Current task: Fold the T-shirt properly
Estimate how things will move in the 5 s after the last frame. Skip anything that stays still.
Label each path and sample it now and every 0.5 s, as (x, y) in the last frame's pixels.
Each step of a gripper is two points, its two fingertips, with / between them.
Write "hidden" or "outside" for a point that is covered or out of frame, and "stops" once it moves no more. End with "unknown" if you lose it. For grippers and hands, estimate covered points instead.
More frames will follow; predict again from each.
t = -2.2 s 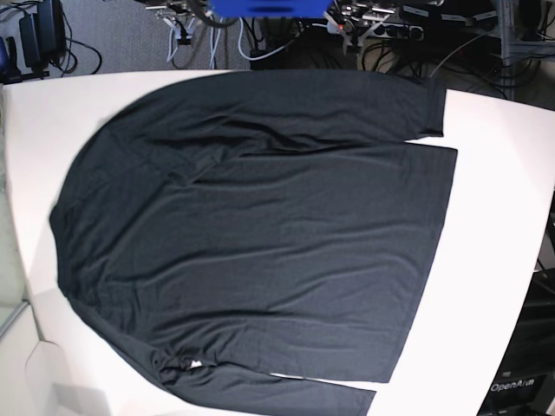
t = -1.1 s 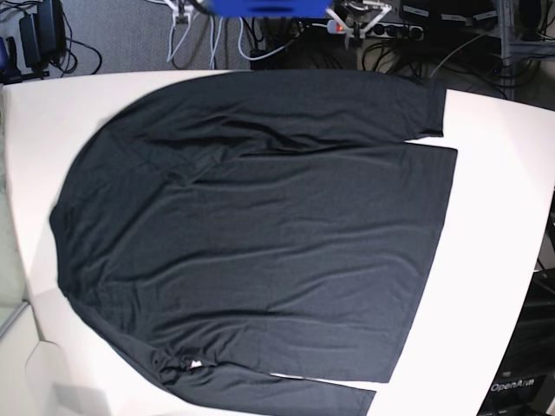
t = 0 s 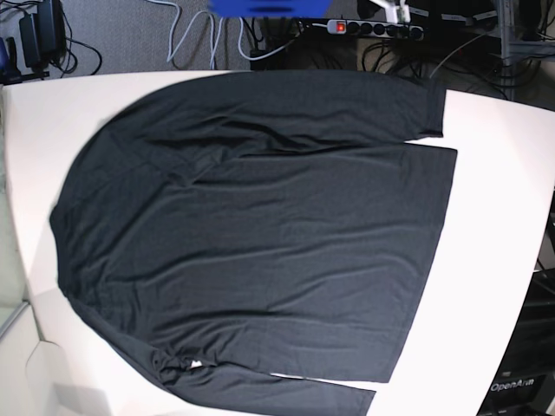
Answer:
robot's left gripper: (364, 13)/(364, 13) (389, 2)/(389, 2) (406, 74)/(406, 74) (407, 69)/(407, 69) (427, 27)/(427, 27) (459, 23)/(459, 23) (461, 54)/(460, 54) (452, 59)/(452, 59) (452, 65)/(452, 65) (453, 64)/(453, 64) (431, 75)/(431, 75)

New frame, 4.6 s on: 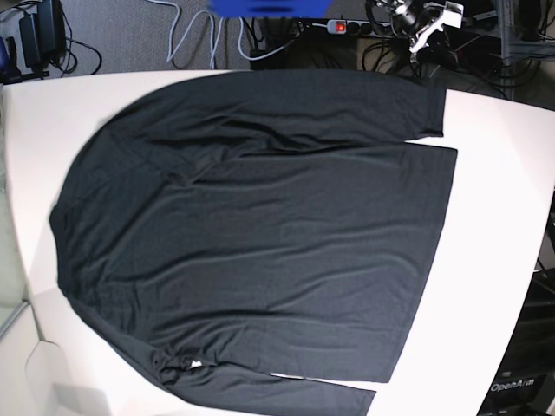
robot's left gripper: (453, 64)/(453, 64) (417, 77)/(417, 77) (397, 71)/(397, 71) (321, 71)/(321, 71) (368, 26)/(368, 26) (402, 29)/(402, 29) (398, 23)/(398, 23) (372, 16)/(372, 16) outside outside outside
robot's right gripper: outside outside outside outside outside (158, 4)/(156, 4) (155, 4)/(153, 4) outside stops

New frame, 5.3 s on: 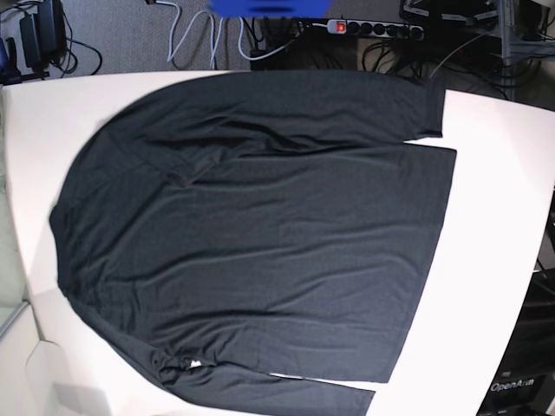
robot's left gripper: outside outside (392, 14)/(392, 14) (423, 43)/(423, 43) (439, 78)/(416, 64) (445, 91)/(421, 80) (455, 97)/(431, 89) (456, 107)/(426, 98) (451, 99)/(421, 92) (454, 93)/(426, 89) (452, 94)/(424, 90)
robot's right gripper: outside (143, 11)/(141, 12) (132, 44)/(130, 44) (143, 71)/(141, 72) (147, 75)/(137, 76) stops

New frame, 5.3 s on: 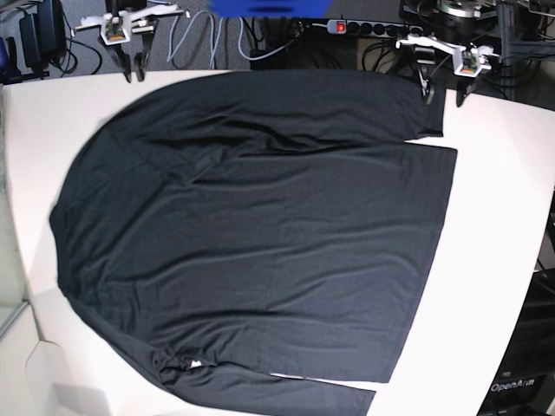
robot's left gripper: (452, 100)/(424, 96) (451, 104)/(422, 100) (448, 107)/(420, 104) (424, 103)/(397, 101) (415, 99)/(409, 98) (412, 98)/(410, 97) (417, 95)/(414, 95) (422, 97)/(420, 97) (423, 103)/(420, 102) stops
robot's right gripper: (146, 76)/(136, 77) (145, 76)/(135, 77) (145, 76)/(135, 78) (145, 76)/(135, 78) (145, 76)/(135, 78) (136, 84)/(126, 85) (144, 108)/(119, 110) (127, 126)/(107, 121) (134, 130)/(114, 126) (133, 122)/(116, 115) (144, 128)/(127, 122)

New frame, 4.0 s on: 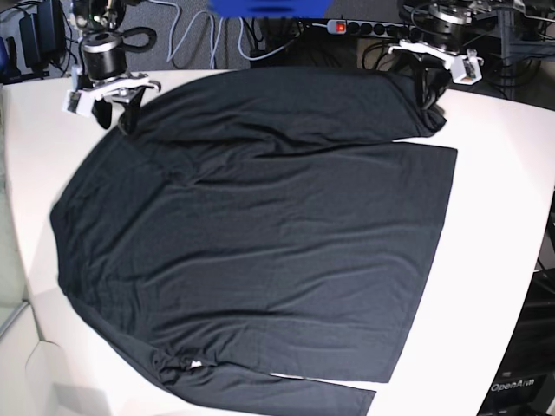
dark grey long-sleeved T-shirt: (257, 235) (257, 235) (257, 235) (257, 235) (256, 237) (254, 249) (252, 258) (251, 264) stops
robot's left gripper: (423, 103)/(420, 102) (422, 102)/(420, 102) (421, 103)/(419, 102) (421, 102)/(418, 102) (417, 112)/(415, 112) (423, 134)/(420, 134) (433, 165)/(431, 165) (438, 201)/(436, 201) (442, 198)/(439, 198) (438, 200)/(436, 200) (429, 200)/(426, 200)
robot's right gripper: (134, 130)/(114, 126) (133, 122)/(116, 115) (144, 128)/(127, 122) (140, 129)/(138, 128) (131, 142)/(129, 141) (129, 158)/(127, 157) (131, 200)/(129, 200) (129, 228)/(128, 227) (128, 221)/(126, 220) (128, 223)/(127, 222) (144, 221)/(142, 220)

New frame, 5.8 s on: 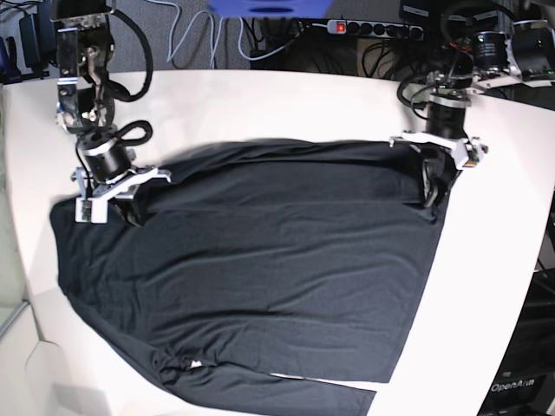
robot's left gripper: (432, 199)/(422, 199) (435, 188)/(412, 187) (428, 145)/(403, 144) (430, 133)/(401, 131) (446, 130)/(418, 128) (455, 134)/(431, 133) (456, 138)/(439, 135) (461, 148)/(444, 144) (455, 162)/(438, 160) (444, 170)/(426, 168) (441, 170)/(424, 168)
robot's right gripper: (147, 221)/(142, 221) (155, 208)/(137, 207) (158, 189)/(135, 188) (145, 178)/(121, 175) stops

